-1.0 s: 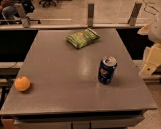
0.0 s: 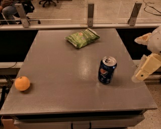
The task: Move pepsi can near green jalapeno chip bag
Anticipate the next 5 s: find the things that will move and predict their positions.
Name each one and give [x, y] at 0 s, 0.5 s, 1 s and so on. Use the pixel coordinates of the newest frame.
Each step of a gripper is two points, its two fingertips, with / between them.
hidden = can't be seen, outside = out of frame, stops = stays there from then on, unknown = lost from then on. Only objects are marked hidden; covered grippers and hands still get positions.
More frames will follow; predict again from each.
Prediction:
blue pepsi can: [107, 70] [107, 70] [107, 70] [106, 68] [104, 64] [105, 59] [110, 51] [108, 47] [107, 40] [104, 38] [101, 35]
robot gripper: [133, 80]/[135, 41] [120, 81]/[124, 45] [109, 79]/[115, 49] [101, 76]/[108, 52] [98, 70]/[105, 53] [98, 64]/[105, 50] [103, 55]/[111, 42] [102, 51]/[109, 39] [100, 44]/[108, 33] [98, 41]/[105, 31] [96, 38]/[101, 29]

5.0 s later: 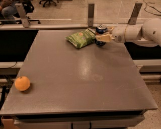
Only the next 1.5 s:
blue pepsi can: [101, 35] [99, 35] [98, 35] [97, 35]
robot gripper: [96, 38]/[101, 29] [93, 39]/[100, 29] [90, 42]/[101, 26] [98, 43]/[113, 25]

